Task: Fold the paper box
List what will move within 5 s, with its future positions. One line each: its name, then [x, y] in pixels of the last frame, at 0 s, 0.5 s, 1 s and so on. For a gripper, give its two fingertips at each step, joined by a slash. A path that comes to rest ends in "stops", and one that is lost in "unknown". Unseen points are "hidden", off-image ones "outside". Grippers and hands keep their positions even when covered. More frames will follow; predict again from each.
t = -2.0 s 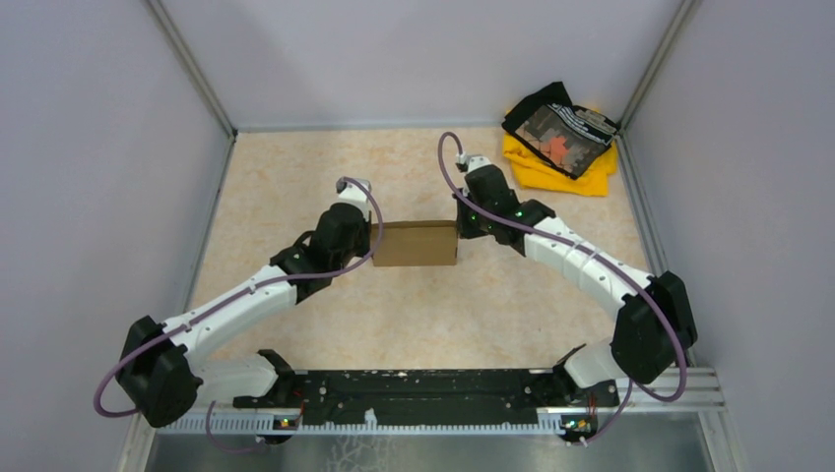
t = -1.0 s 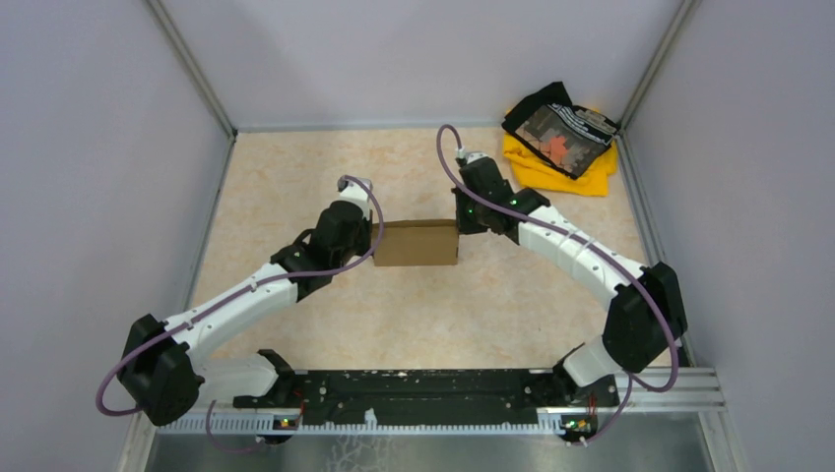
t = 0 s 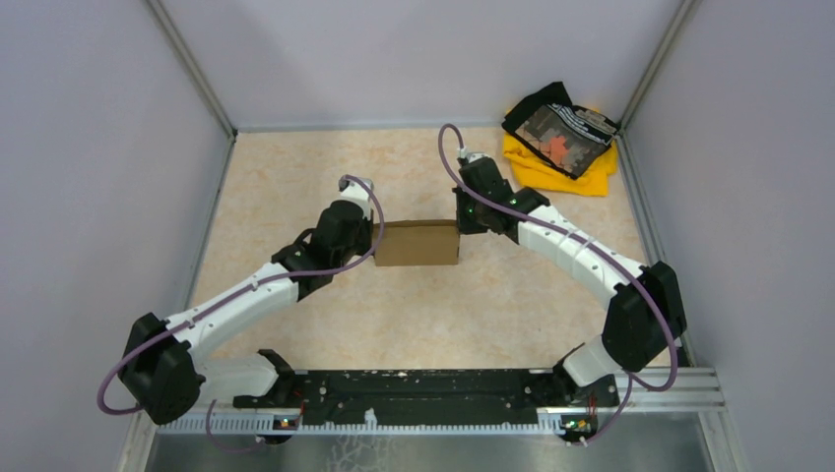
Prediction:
robot's right gripper: [457, 226]/[457, 226] [457, 226]/[457, 226] [455, 226]/[455, 226] [454, 227]/[455, 227] [454, 228]/[455, 228] [455, 231]/[455, 230] [452, 235]/[457, 234] [444, 239]/[463, 236] [443, 227]/[468, 226] stops

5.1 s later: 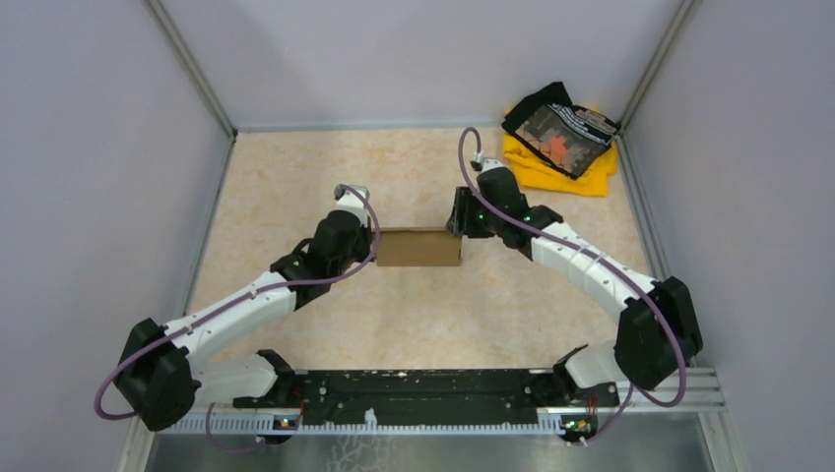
robot's left gripper: [373, 237]/[373, 237] [371, 237]/[376, 238] [364, 248]/[381, 251] [367, 251]/[379, 253] [368, 246]/[378, 247] [373, 239]/[373, 239] [382, 224]/[382, 224] [380, 237]/[380, 237] [381, 238]/[381, 238] [385, 235]/[387, 235] [392, 237]/[398, 238]

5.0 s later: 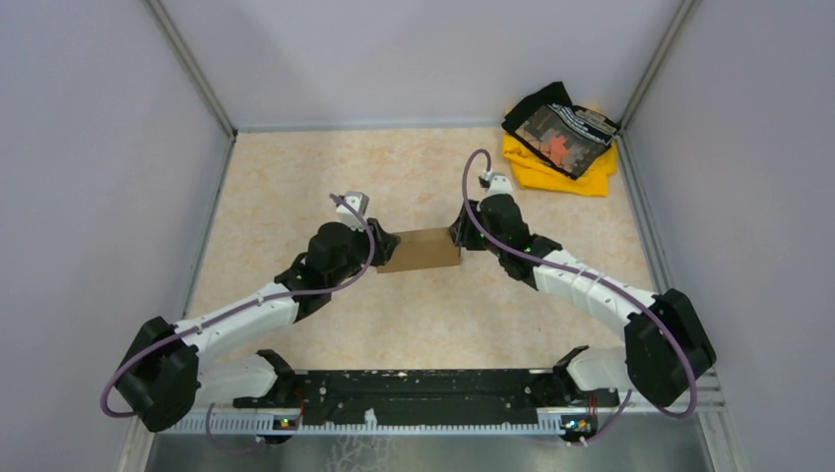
robot's left gripper: [391, 237]/[399, 238] [399, 246]/[400, 246] [401, 242]/[402, 243] [406, 239]/[407, 240] [411, 235]/[412, 236] [407, 243]/[408, 243] [402, 272]/[403, 272] [383, 272]/[395, 274] [363, 279]/[389, 283] [364, 285]/[388, 289] [365, 263]/[389, 264]
robot's right gripper: [450, 231]/[461, 231] [450, 231]/[461, 231] [450, 231]/[461, 231] [450, 231]/[461, 231] [450, 231]/[461, 231] [450, 236]/[461, 237] [467, 282]/[478, 282] [476, 289]/[490, 289] [462, 282]/[481, 277] [454, 277]/[472, 272] [445, 262]/[462, 258]

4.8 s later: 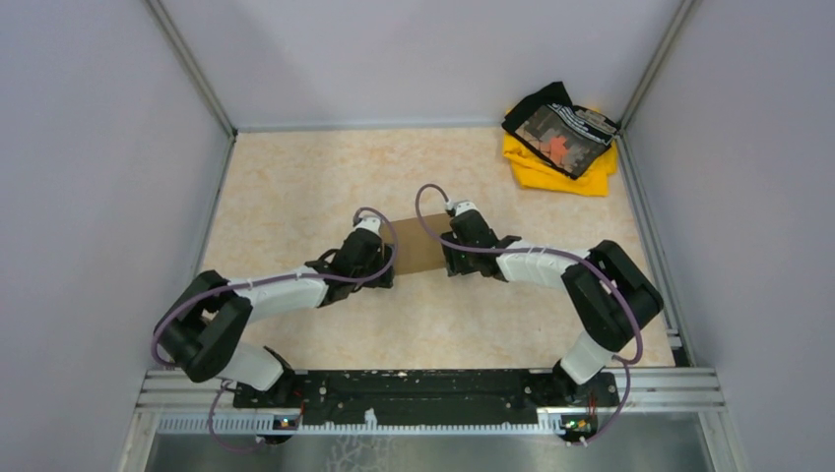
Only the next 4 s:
robot's left gripper: [367, 270]/[392, 273] [364, 252]/[389, 254] [351, 236]/[384, 238] [327, 231]/[362, 228] [278, 238]/[314, 232] [278, 250]/[313, 247] [280, 227]/[314, 226] [284, 223]/[318, 223] [285, 222]/[319, 222]
robot's right gripper: [448, 266]/[465, 261] [443, 257]/[460, 253] [439, 252]/[473, 243] [459, 238]/[496, 226] [520, 215]/[559, 219] [534, 241]/[572, 248] [543, 236]/[582, 243] [544, 228]/[583, 234] [541, 226]/[579, 230]

